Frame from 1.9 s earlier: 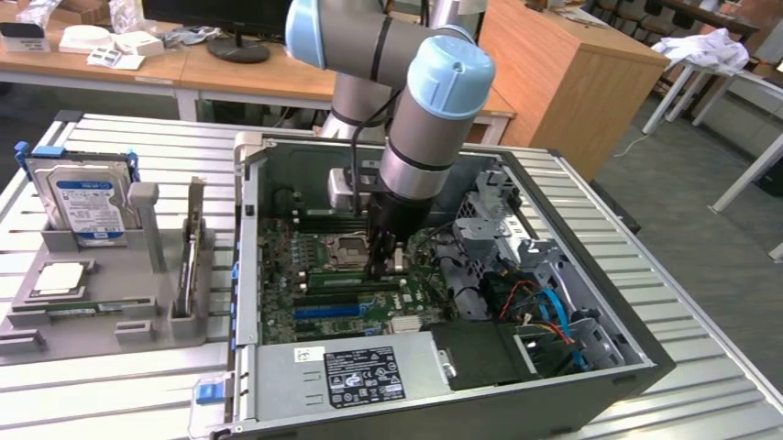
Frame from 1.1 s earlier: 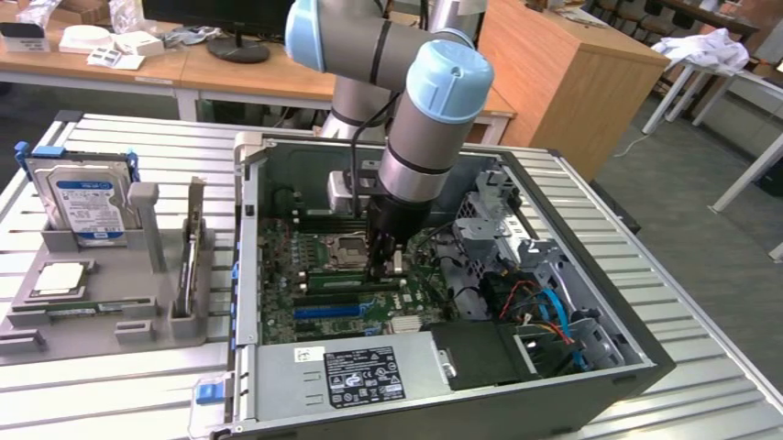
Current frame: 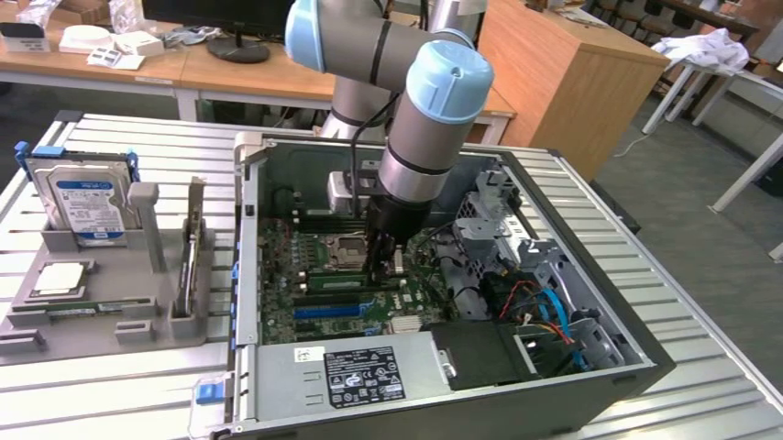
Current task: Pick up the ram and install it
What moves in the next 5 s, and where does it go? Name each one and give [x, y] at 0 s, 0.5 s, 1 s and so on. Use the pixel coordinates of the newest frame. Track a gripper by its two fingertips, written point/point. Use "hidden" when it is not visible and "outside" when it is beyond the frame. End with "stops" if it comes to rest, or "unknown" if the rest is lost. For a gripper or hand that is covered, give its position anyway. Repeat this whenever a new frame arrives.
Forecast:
gripper: [369, 276]/[371, 285] [368, 274]/[371, 286] [370, 269]/[373, 281] [372, 260]/[375, 272] [376, 249]/[379, 262] [378, 240]/[382, 252] [381, 231]/[384, 243] [383, 223]/[387, 235] [385, 215]/[389, 228] stops

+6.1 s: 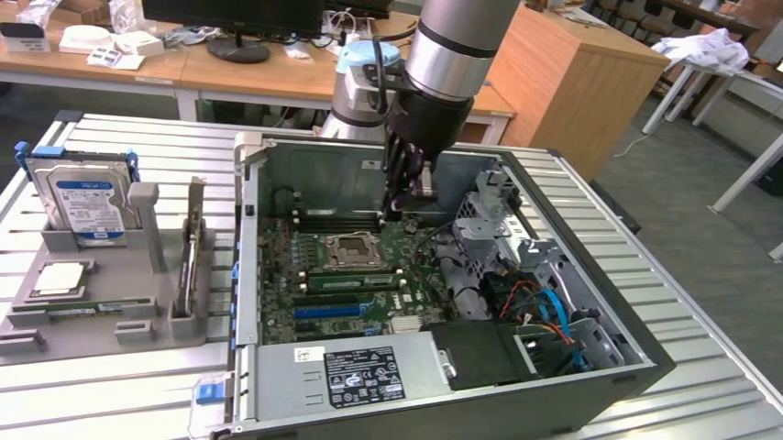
gripper: [387, 211]/[390, 221] [389, 215]/[389, 216] [389, 215]/[389, 216] [389, 215]/[389, 216] [393, 216]/[393, 216] [398, 216]/[398, 216] [401, 216]/[401, 216] [403, 216]/[403, 216] [407, 216]/[407, 216] [413, 216]/[413, 216] [417, 216]/[417, 216]

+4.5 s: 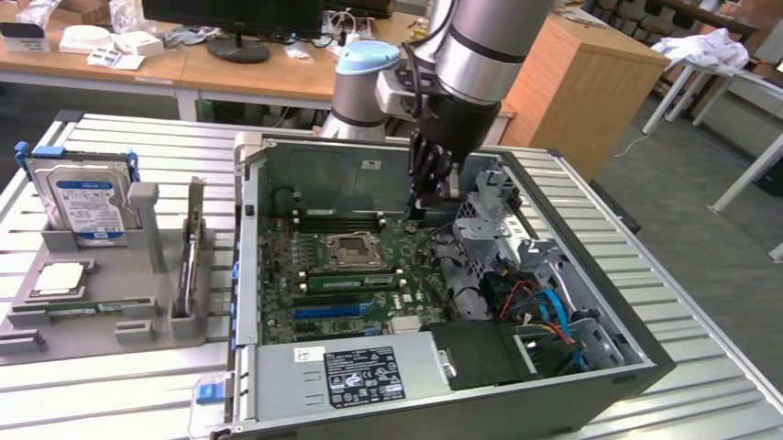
gripper: [413, 216]/[413, 216] [417, 216]/[417, 216] [418, 216]/[418, 216] [418, 217]/[418, 217] [416, 222]/[416, 222] [415, 227]/[415, 227] [413, 231]/[413, 231] [412, 234]/[412, 235] [411, 238]/[411, 238] [410, 241]/[410, 242] [408, 245]/[408, 245]

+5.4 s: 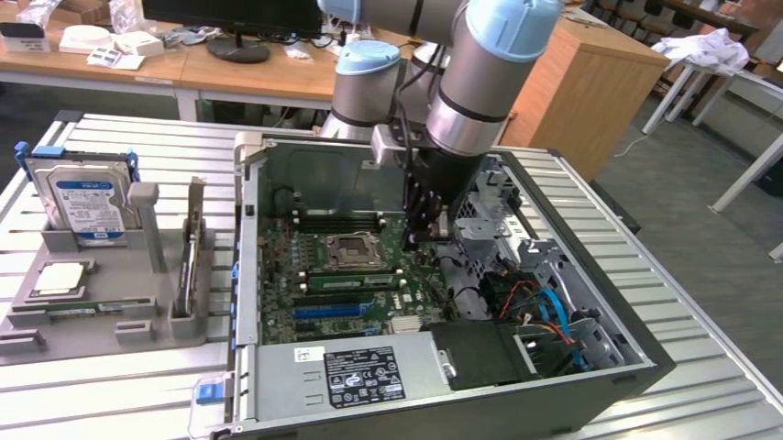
gripper: [407, 248]/[407, 249] [406, 252]/[406, 253] [405, 255]/[405, 256] [404, 258]/[404, 259] [403, 259]/[404, 259] [403, 258]/[403, 258] [403, 257]/[403, 258] [402, 259]/[402, 260] [401, 262]/[401, 262] stops

